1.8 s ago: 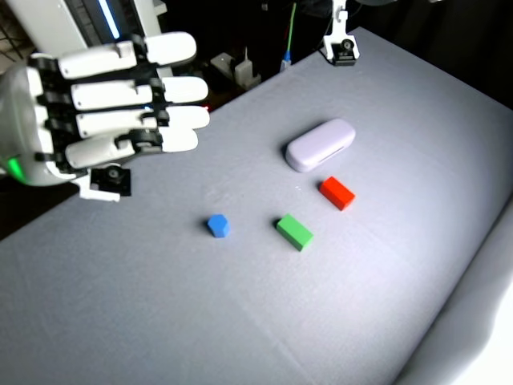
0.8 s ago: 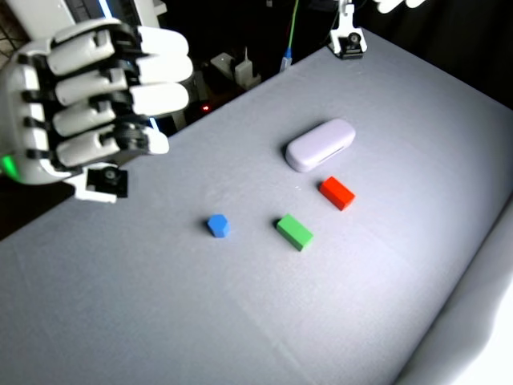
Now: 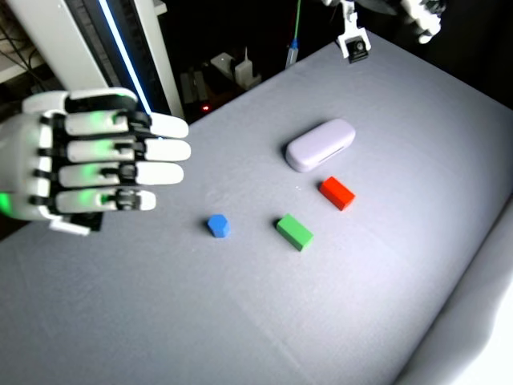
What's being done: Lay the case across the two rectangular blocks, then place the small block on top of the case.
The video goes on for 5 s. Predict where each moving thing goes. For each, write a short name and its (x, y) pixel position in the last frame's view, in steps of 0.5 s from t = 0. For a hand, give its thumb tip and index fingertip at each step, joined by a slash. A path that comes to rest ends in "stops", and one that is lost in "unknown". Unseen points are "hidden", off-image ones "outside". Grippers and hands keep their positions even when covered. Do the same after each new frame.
lavender glasses case: (321, 145) (321, 145) (321, 145) (321, 145) (321, 145) (318, 145) (338, 137) (329, 170) (315, 196) (317, 201) (316, 203)
left robot hand: (136, 99)/(188, 129) (134, 151)/(181, 191) (149, 181)/(203, 209) (155, 198)/(212, 217) (155, 202)/(212, 217) (156, 199)/(211, 218) (158, 202)/(211, 222) (162, 208)/(216, 226) stops
right robot hand: (328, 3)/(423, 41) (323, 56)/(463, 20) (318, 84)/(415, 85) (312, 110)/(374, 139) (309, 127)/(353, 166) (310, 132)/(340, 164) (331, 124)/(368, 153) (324, 155)/(362, 190) (312, 179)/(347, 217) (311, 185)/(346, 223) (310, 187)/(342, 227)

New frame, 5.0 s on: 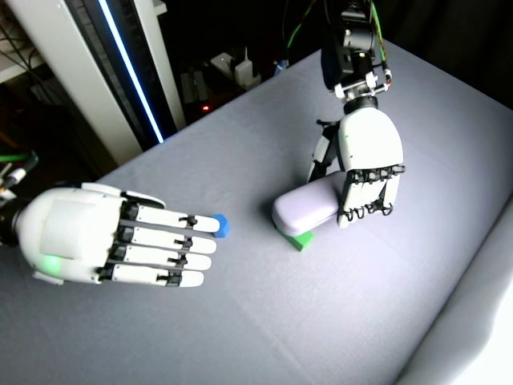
left robot hand: (165, 207)/(220, 225) (166, 210)/(219, 226) (169, 206)/(222, 221) (183, 201)/(236, 216) (203, 199)/(254, 214) (210, 212)/(240, 222) (210, 219)/(229, 224) (216, 212)/(234, 216) (223, 203)/(243, 206) (270, 178)/(290, 181) (297, 183)/(317, 186)
right robot hand: (310, 187)/(342, 227) (316, 190)/(345, 233) (315, 164)/(366, 200) (318, 131)/(384, 144) (325, 99)/(401, 85) (324, 98)/(403, 83) (323, 98)/(400, 85) (322, 98)/(400, 86) (322, 97)/(400, 87) (318, 94)/(396, 88) (319, 93)/(397, 88)

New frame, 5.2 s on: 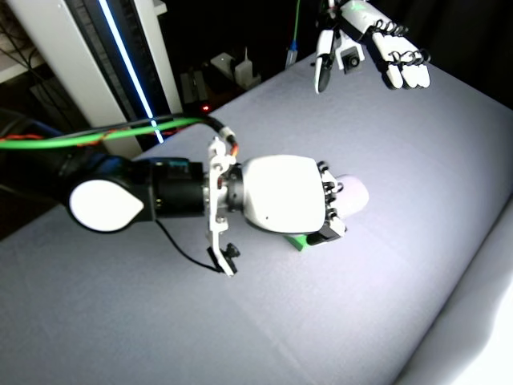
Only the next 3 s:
left robot hand: (302, 191)/(321, 193) (301, 196)/(321, 198) (300, 194)/(331, 195) (305, 183)/(354, 180) (298, 159)/(370, 149) (200, 168)/(267, 177) (166, 169)/(219, 190)
right robot hand: (318, 92)/(397, 88) (319, 93)/(396, 89) (318, 94)/(394, 90) (319, 94)/(395, 89) (320, 90)/(398, 81) (318, 56)/(406, 45) (317, 31)/(407, 33)

